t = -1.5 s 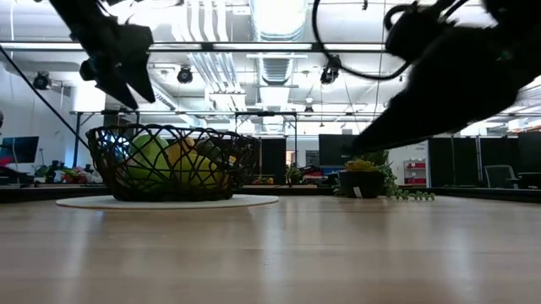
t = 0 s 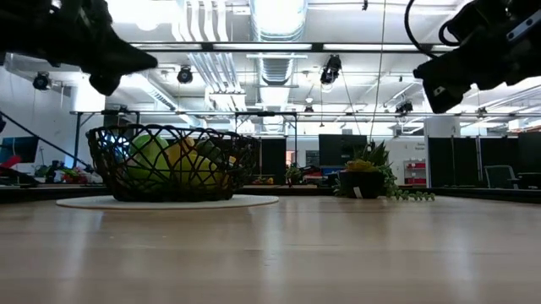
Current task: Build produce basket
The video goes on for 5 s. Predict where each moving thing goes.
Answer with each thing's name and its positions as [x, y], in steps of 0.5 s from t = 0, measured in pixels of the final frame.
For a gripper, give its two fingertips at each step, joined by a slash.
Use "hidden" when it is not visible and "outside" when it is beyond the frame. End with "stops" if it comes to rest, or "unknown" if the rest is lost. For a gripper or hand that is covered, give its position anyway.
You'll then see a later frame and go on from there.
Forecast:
robot's left gripper: [155, 59]/[155, 58] [131, 48]/[130, 47] [129, 44]/[128, 43] [131, 64]/[130, 63] [127, 70]/[126, 69] [134, 82]/[134, 82] stops
robot's right gripper: [409, 83]/[409, 83] [422, 79]/[422, 79] [449, 60]/[449, 60] [449, 79]/[449, 79] [447, 81]/[447, 81] [432, 101]/[432, 101] stops

